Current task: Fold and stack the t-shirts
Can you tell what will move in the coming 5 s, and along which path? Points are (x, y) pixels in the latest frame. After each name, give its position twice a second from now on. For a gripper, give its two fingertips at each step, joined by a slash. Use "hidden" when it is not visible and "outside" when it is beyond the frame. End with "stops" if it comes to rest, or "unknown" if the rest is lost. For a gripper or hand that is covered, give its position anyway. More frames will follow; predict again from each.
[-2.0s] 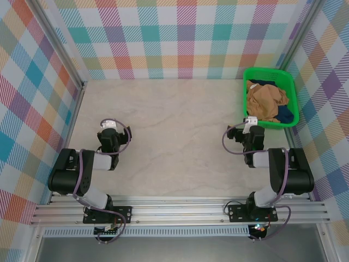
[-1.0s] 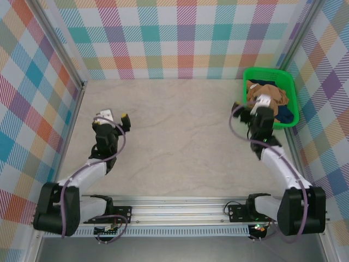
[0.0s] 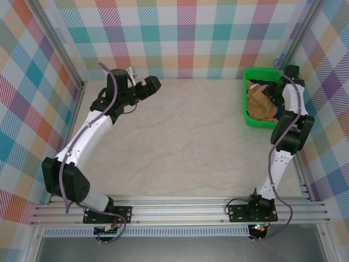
tan printed t-shirt: (265, 101) (264, 99) (230, 65) (189, 110) (165, 136) (165, 136) (172, 132) (189, 120) (193, 112) (174, 113) (145, 118)
robot's left gripper: (146, 91)/(159, 83) (143, 96)/(156, 88) (132, 103)/(147, 94) (124, 121)/(136, 114) (143, 150)/(153, 145) (164, 161)/(177, 160) (181, 156)/(181, 156) (209, 100)/(209, 100) (187, 49)/(187, 49) (122, 84)/(129, 77) (124, 142)/(130, 135)
robot's right gripper: (265, 94)/(272, 101) (266, 80)/(266, 80) (228, 27)/(228, 27) (182, 119)/(189, 122) (199, 137)/(207, 140) (199, 154)/(207, 157) (206, 151)/(213, 155) (225, 135)/(231, 139) (231, 121)/(237, 124) (215, 133)/(222, 136) (172, 143)/(180, 143)

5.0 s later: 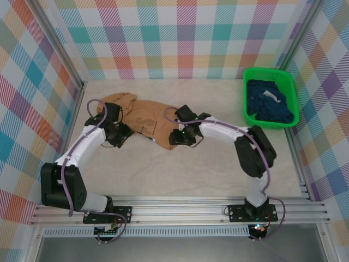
tan printed t-shirt: (145, 118) (146, 118) (149, 118) (157, 117) (165, 117) (169, 122) (172, 129) (171, 132) stops
robot's left gripper: (124, 141)/(130, 135) (119, 143)/(123, 135) (122, 138)/(122, 138) (126, 133)/(129, 128) (154, 143)/(163, 138) (158, 139)/(159, 139) (120, 146)/(120, 146) (119, 144)/(123, 142) (124, 164)/(133, 158) (134, 164)/(134, 164) (137, 161)/(137, 161)
robot's right gripper: (173, 143)/(181, 143) (170, 140)/(171, 140) (173, 128)/(173, 128) (187, 111)/(187, 111) (196, 96)/(196, 96) (201, 101)/(201, 101) (213, 93)/(213, 93) (211, 104)/(217, 108) (209, 128)/(216, 131) (222, 150)/(226, 153) (225, 145)/(225, 145)

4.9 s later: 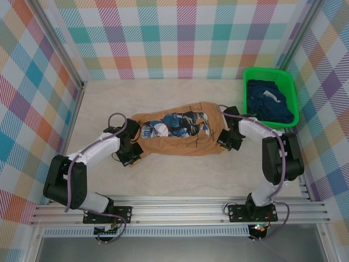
tan printed t-shirt: (172, 132) (175, 135) (176, 136) (175, 134) (174, 130) (173, 127) (172, 123) (173, 122) (173, 122) (173, 123) (170, 116)
robot's left gripper: (137, 161)/(137, 161) (140, 162)/(140, 162) (139, 161)/(147, 155) (124, 153)/(129, 147) (114, 139)/(122, 134) (119, 164)/(125, 158) (126, 163)/(130, 159) (123, 151)/(124, 151) (123, 149)/(124, 149) (123, 149)/(124, 149) (120, 123)/(120, 123)
robot's right gripper: (224, 148)/(224, 148) (228, 151)/(228, 151) (223, 139)/(228, 141) (214, 145)/(217, 146) (209, 130)/(214, 132) (216, 132)/(224, 135) (216, 138)/(223, 141) (227, 147)/(231, 151) (222, 144)/(226, 149) (223, 148)/(223, 149) (224, 116)/(224, 116)

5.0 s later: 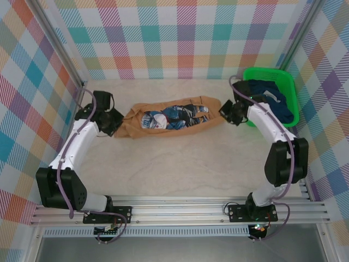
tan printed t-shirt: (170, 116) (162, 110) (156, 127) (157, 81) (161, 63) (161, 111) (165, 124) (163, 118) (147, 120) (144, 116) (172, 57)
robot's left gripper: (120, 124)/(120, 124) (86, 100)/(86, 99) (79, 50)/(79, 50) (103, 40)/(103, 40) (89, 66)/(89, 66) (133, 169)/(133, 169) (136, 163)/(136, 163) (117, 133)/(117, 133) (60, 65)/(60, 65) (115, 39)/(115, 39) (96, 1)/(96, 0)
robot's right gripper: (223, 117)/(224, 117) (236, 98)/(236, 98) (231, 87)/(231, 87) (231, 55)/(231, 55) (233, 74)/(233, 74) (216, 143)/(216, 143) (228, 151)/(228, 151) (224, 133)/(224, 133) (212, 105)/(212, 105) (209, 83)/(209, 83) (245, 51)/(245, 51)

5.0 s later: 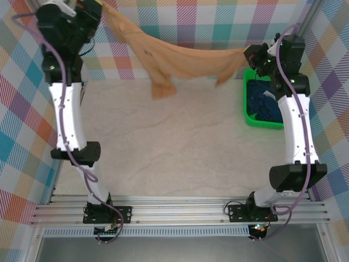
tan printed t-shirt: (172, 57) (166, 98) (169, 124) (178, 130) (180, 132) (179, 132) (178, 133) (176, 132) (173, 132) (172, 132) (165, 125)
robot's left gripper: (97, 1)/(97, 1) (118, 127)/(118, 127) (130, 173)/(130, 173) (136, 174)/(141, 168) (132, 110)/(137, 106) (134, 106)/(140, 104) (136, 109)/(136, 109) (121, 112)/(121, 112) (109, 113)/(117, 108) (123, 148)/(126, 145) (112, 138)/(116, 134)
robot's right gripper: (244, 51)/(244, 51) (212, 122)/(212, 122) (220, 152)/(220, 152) (236, 163)/(238, 166) (218, 133)/(224, 137) (207, 122)/(211, 124) (207, 124)/(210, 126) (209, 130)/(212, 132) (207, 127)/(212, 130) (211, 130)/(215, 133) (207, 126)/(211, 129)

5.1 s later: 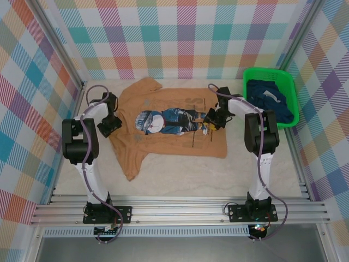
robot's left gripper: (109, 135)/(116, 130) (140, 156)/(144, 156) (137, 169)/(141, 169) (141, 165)/(141, 165) (149, 163)/(149, 163) (139, 159)/(139, 159) (124, 145)/(130, 147) (137, 157)/(143, 158) (139, 154)/(144, 155) (141, 154)/(141, 154) (146, 157)/(146, 157)
robot's right gripper: (206, 124)/(210, 127) (208, 126)/(213, 128) (212, 144)/(217, 147) (221, 152)/(226, 155) (221, 148)/(226, 151) stops

